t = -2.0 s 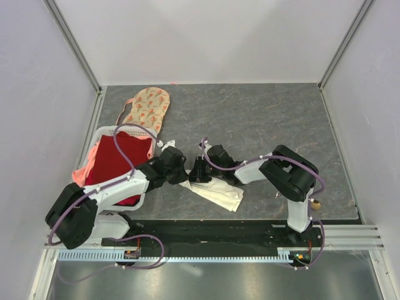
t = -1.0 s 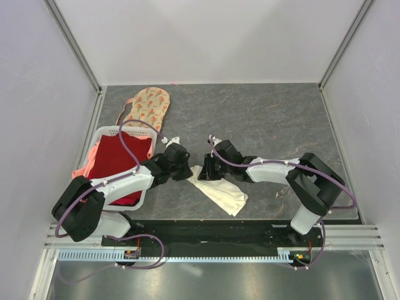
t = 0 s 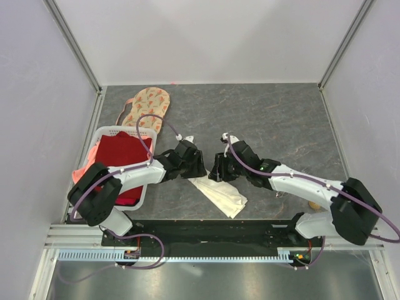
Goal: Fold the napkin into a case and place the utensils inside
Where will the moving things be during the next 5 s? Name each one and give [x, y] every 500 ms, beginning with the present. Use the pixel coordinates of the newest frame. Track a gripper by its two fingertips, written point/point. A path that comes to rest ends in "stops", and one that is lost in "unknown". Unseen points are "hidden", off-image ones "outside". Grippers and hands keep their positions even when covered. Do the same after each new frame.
white cloth napkin: [218, 192] [217, 191] [220, 188] [221, 182] [219, 179] stops
robot's left gripper: [196, 174]/[206, 173] [194, 170]/[197, 170] [195, 195]/[195, 195] [207, 171]/[207, 171] [199, 195]/[201, 195] [205, 196]/[206, 195] [208, 200]/[208, 200] [210, 195]/[210, 195] [212, 201]/[212, 201] [213, 202]/[213, 202] [207, 176]/[207, 176]
robot's right gripper: [209, 177]/[216, 176] [225, 179]/[235, 177] [236, 185]/[243, 185] [232, 189]/[240, 189] [218, 186]/[230, 182] [216, 194]/[226, 191] [217, 198]/[223, 196] [221, 194]/[222, 193] [218, 192]/[218, 192] [214, 196]/[214, 196] [215, 198]/[216, 197]

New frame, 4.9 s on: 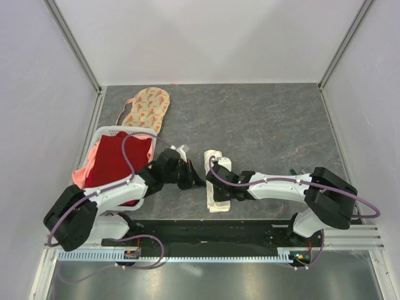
white cloth napkin: [217, 181] [217, 181] [216, 181] [216, 181] [215, 181] [214, 181] [204, 183] [186, 184] [194, 188] [204, 185] [206, 183]
robot's left gripper: [205, 184]/[205, 184] [214, 177]/[214, 177] [212, 177]/[212, 177] [212, 177]/[212, 177] [212, 177]/[212, 177] [207, 173]/[209, 171] [189, 152]/[191, 150] [169, 166]/[173, 165] [167, 170]/[170, 169] [181, 174]/[183, 173] [198, 161]/[200, 161]
robot's right gripper: [215, 197]/[216, 197] [212, 198]/[216, 197] [201, 188]/[212, 184] [206, 189]/[214, 185] [203, 193]/[214, 188] [212, 189]/[213, 188] [206, 191]/[206, 191] [186, 187]/[186, 187] [198, 193]/[198, 193] [219, 182]/[225, 183] [216, 188]/[222, 187]

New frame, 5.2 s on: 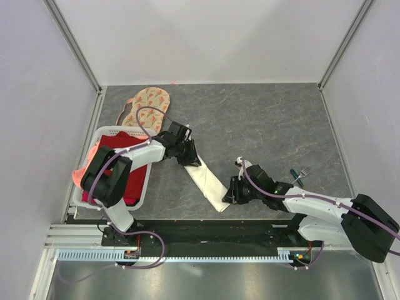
white cloth napkin: [206, 182] [208, 182] [206, 179] [217, 165] [229, 142] [231, 138] [233, 134] stops
silver fork: [293, 182] [293, 182] [293, 182] [293, 182] [293, 182] [293, 182] [293, 182] [293, 183] [293, 184] [287, 180] [252, 144]
robot's left gripper: [198, 164]/[200, 164] [198, 156]/[201, 155] [188, 167]/[191, 167] [181, 176]/[184, 176] [182, 180]/[184, 180] [191, 172]/[194, 171] [218, 154]/[221, 153] [228, 173]/[231, 173] [229, 174]/[232, 174] [234, 173]/[241, 172] [239, 163]/[248, 163]
robot's right gripper: [223, 200]/[227, 199] [220, 196]/[225, 195] [197, 212]/[208, 209] [193, 185]/[208, 186] [220, 152]/[237, 152] [231, 142]/[249, 141] [273, 145]/[289, 155] [294, 176]/[305, 188] [291, 185]/[298, 193] [288, 181]/[288, 181] [252, 140]/[252, 140]

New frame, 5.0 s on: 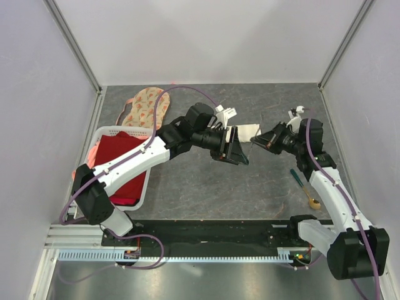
silver fork: [252, 144] [248, 133] [243, 135] hidden hidden hidden [225, 154] [222, 159] [230, 148] [243, 134] [253, 126]
robot's left gripper: [239, 163]/[248, 163] [232, 162]/[241, 161] [221, 152]/[233, 152] [226, 146]/[240, 156] [232, 154]/[234, 155] [220, 146]/[220, 146] [213, 167]/[213, 167] [211, 171]/[211, 171] [205, 165]/[210, 164] [209, 141]/[209, 141] [217, 126]/[217, 126]
robot's right gripper: [252, 140]/[252, 140] [240, 140]/[240, 140] [238, 140]/[238, 140] [240, 144]/[240, 144] [239, 145]/[239, 145] [239, 133]/[251, 139] [246, 135]/[251, 134] [242, 142]/[244, 142] [242, 141]/[242, 141] [269, 132]/[269, 132] [277, 120]/[277, 120]

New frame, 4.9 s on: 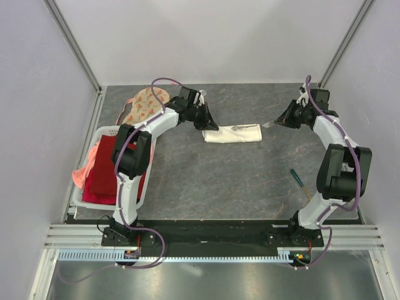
silver fork: [253, 126] [253, 127] [249, 129] [244, 129] [231, 131] stops
gold spoon with green handle: [306, 189] [306, 189] [306, 189] [306, 189] [306, 189] [306, 189] [306, 189] [306, 189] [305, 187] [304, 182] [286, 173]
robot's left gripper: [218, 129]/[218, 129] [213, 126]/[213, 126] [210, 129]/[210, 129] [209, 133]/[209, 133] [209, 133]/[209, 133] [208, 133]/[209, 133] [208, 127]/[211, 126] [217, 147]/[220, 146] [214, 150]/[217, 150] [213, 151]/[216, 151] [215, 156]/[220, 155]
robot's right gripper: [276, 122]/[276, 122] [275, 122]/[275, 122] [270, 125]/[270, 125] [263, 125]/[263, 125] [251, 124]/[251, 124] [248, 129]/[249, 129] [259, 121]/[269, 127] [302, 160]/[310, 175] [302, 175]/[304, 188] [300, 180]/[301, 183] [272, 160]/[272, 160]

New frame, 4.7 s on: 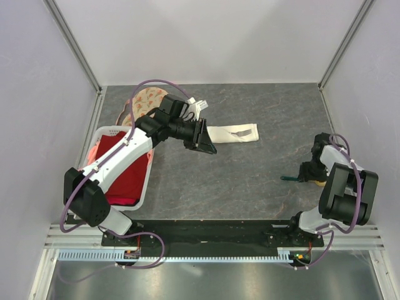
gold spoon with green handle: [304, 181] [278, 170] [253, 159] [227, 149] [225, 157] [224, 159] [228, 143] [252, 127] [250, 124] [245, 122] [243, 124]
robot's left gripper: [213, 152]/[216, 152] [216, 158]/[222, 156] [222, 159]/[231, 156] [226, 163]/[226, 163] [220, 176]/[220, 176] [219, 178]/[220, 178] [202, 152]/[208, 149] [210, 134]/[210, 134] [207, 130]/[207, 130] [205, 132]/[205, 132] [205, 135]/[205, 135]
robot's right gripper: [299, 180]/[299, 180] [258, 152]/[258, 152] [230, 144]/[230, 144] [231, 129]/[243, 133] [240, 140]/[248, 137] [237, 145]/[239, 144] [243, 136]/[243, 136] [273, 125]/[273, 125] [270, 120]/[270, 120] [263, 119]/[263, 119] [260, 122]/[260, 122]

